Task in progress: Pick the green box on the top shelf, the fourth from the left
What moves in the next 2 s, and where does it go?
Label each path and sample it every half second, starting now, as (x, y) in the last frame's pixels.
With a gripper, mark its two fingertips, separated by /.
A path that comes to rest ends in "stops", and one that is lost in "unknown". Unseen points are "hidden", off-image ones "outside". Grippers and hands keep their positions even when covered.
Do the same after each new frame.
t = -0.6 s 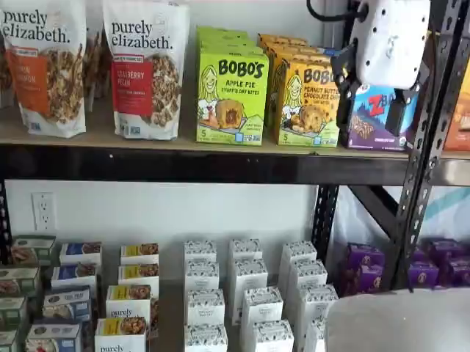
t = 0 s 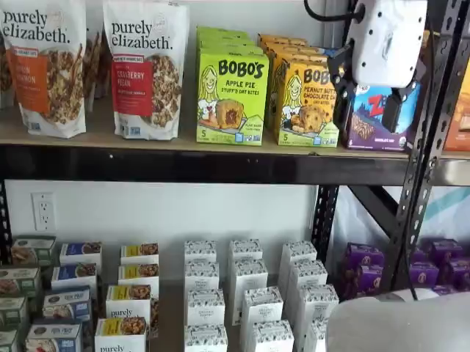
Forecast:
robot gripper: (338, 127)/(391, 132) (313, 118)/(363, 122) (287, 99)/(336, 104) (262, 81)/(309, 87) (242, 66)/(287, 73)

